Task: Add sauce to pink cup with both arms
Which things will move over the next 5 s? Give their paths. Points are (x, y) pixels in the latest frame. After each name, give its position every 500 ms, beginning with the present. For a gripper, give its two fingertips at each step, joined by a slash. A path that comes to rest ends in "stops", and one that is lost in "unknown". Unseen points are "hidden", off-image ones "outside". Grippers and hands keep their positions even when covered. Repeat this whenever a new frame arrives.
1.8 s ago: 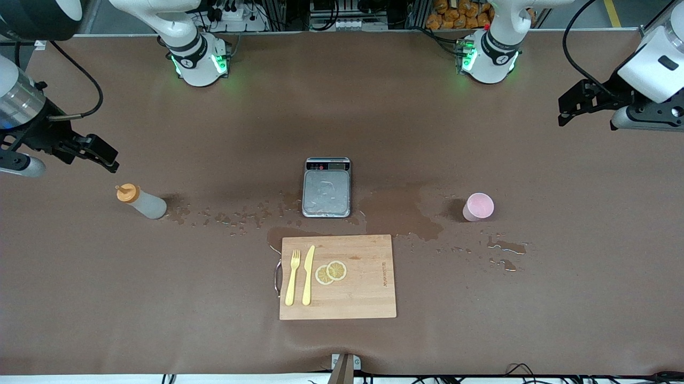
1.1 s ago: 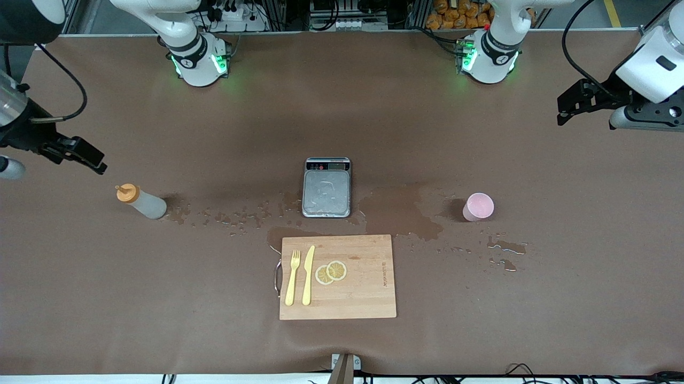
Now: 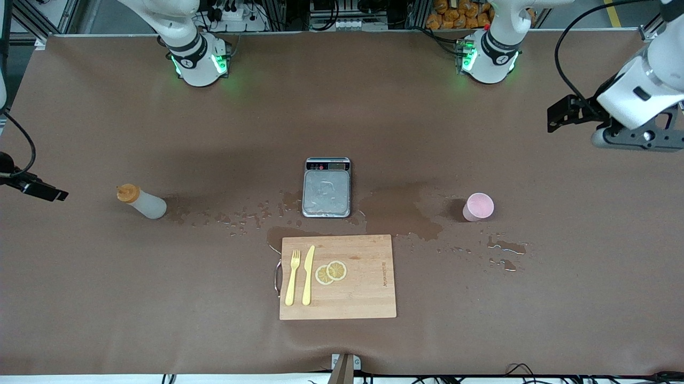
pink cup: (478, 207) (478, 207) (478, 207) (478, 207) (478, 207) (478, 207) (478, 207) (478, 207) (476, 210) (474, 215) (441, 210)
robot's left gripper: (550, 129)/(595, 132) (543, 139)/(587, 142) (517, 181)/(555, 184) (495, 202)/(528, 204) (480, 208)/(510, 211) (476, 205)/(505, 207) (476, 204)/(504, 205) (480, 203)/(495, 204) (487, 204)/(488, 204) (489, 214)/(490, 214) (452, 207)/(453, 206)
robot's right gripper: (34, 180)/(64, 196) (32, 177)/(47, 197) (54, 174)/(66, 194) (78, 178)/(78, 201) (98, 180)/(94, 207) (116, 177)/(112, 205) (125, 180)/(121, 208) (136, 186)/(132, 213) (145, 188)/(143, 215) (151, 194)/(149, 211) (152, 199)/(151, 210)

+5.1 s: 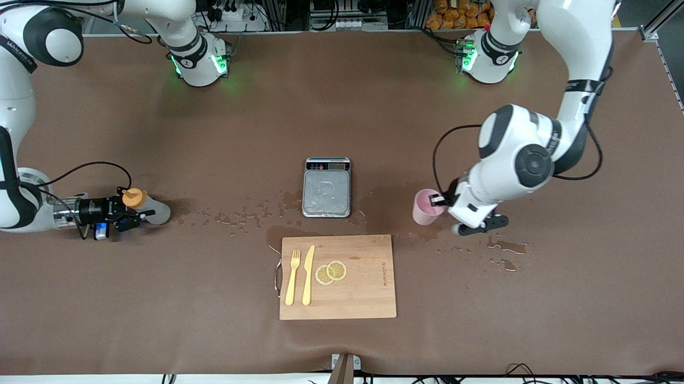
pink cup: (428, 207) (374, 193) (349, 191) (332, 185) (320, 181) stops
sauce bottle with orange cap: (147, 206) (144, 210) (138, 210) (130, 213) (129, 216) (134, 218) (143, 218) (160, 212) (179, 206) (204, 195) (234, 183)
robot's left gripper: (436, 202)/(437, 202) (385, 187)/(386, 187) (359, 185)/(360, 184) (342, 178)/(343, 178) (329, 175)/(330, 175) (323, 178)/(334, 174) (316, 184)/(345, 176) (356, 187)/(388, 184) (414, 190)/(448, 190) (459, 175)/(494, 176) (483, 146)/(519, 145)
robot's right gripper: (155, 201)/(155, 212) (152, 204)/(153, 215) (144, 203)/(146, 215) (138, 207)/(140, 219) (137, 208)/(139, 221) (147, 210)/(149, 222) (153, 210)/(155, 223) (171, 212)/(173, 224) (187, 200)/(189, 213) (206, 186)/(207, 199) (228, 173)/(227, 186)

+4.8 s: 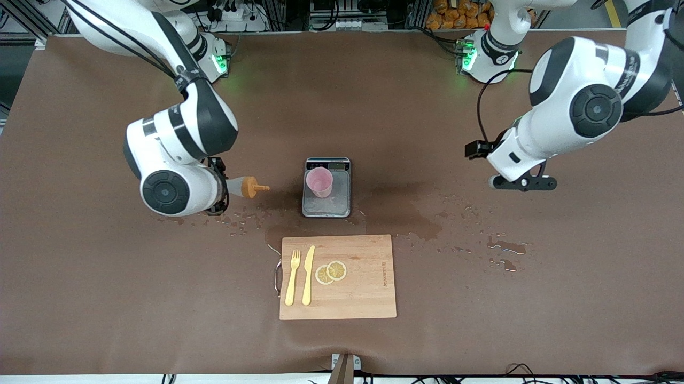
sauce bottle with orange cap: (227, 187) (244, 178) (252, 175) (257, 174) (261, 173) (265, 172) (268, 171) (271, 171) (266, 174) (254, 179) (242, 185)
robot's left gripper: (471, 157)/(507, 157) (494, 146)/(530, 146) (517, 141)/(555, 143) (535, 134)/(576, 136) (547, 129)/(590, 131) (562, 127)/(606, 128) (565, 126)/(609, 127) (564, 126)/(608, 127) (561, 129)/(608, 130) (563, 131)/(610, 133) (564, 134)/(611, 135)
robot's right gripper: (223, 179)/(223, 191) (236, 168)/(235, 181) (243, 163)/(242, 175) (246, 161)/(244, 173) (244, 162)/(242, 174) (249, 165)/(246, 177) (264, 166)/(262, 178) (260, 165)/(258, 176) (256, 165)/(254, 176) (253, 168)/(252, 181) (242, 173)/(242, 185)

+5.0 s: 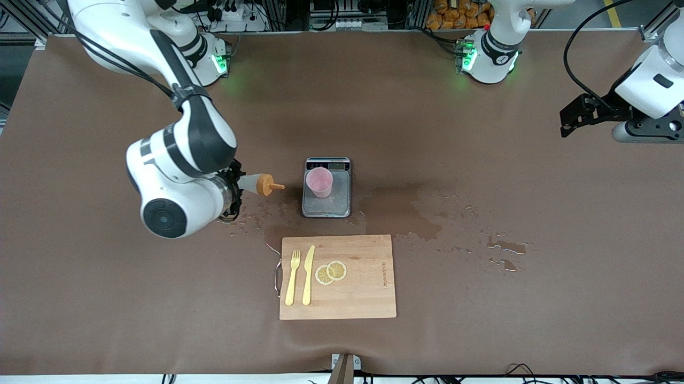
sauce bottle with orange cap: (242, 185) (200, 189) (158, 193) (136, 199) (138, 203) stops
robot's right gripper: (242, 173)/(242, 185) (204, 181)/(207, 195) (151, 182)/(156, 195) (141, 190)/(145, 201) (143, 196)/(146, 206) (146, 196)/(148, 205) (148, 195)/(149, 204) (146, 192)/(149, 211) (125, 198)/(128, 223) (100, 194)/(105, 218) (95, 185)/(106, 208)

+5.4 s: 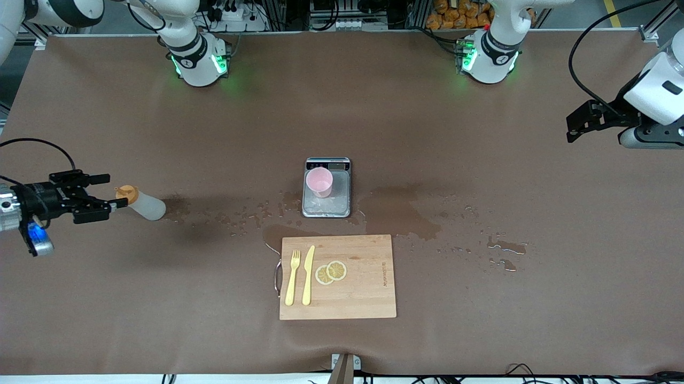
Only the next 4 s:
robot's right gripper: (111, 178)/(128, 200) (142, 170)/(163, 192) (141, 157)/(167, 177) (117, 138)/(147, 156) (70, 136)/(103, 151) (82, 147)/(117, 160) stops

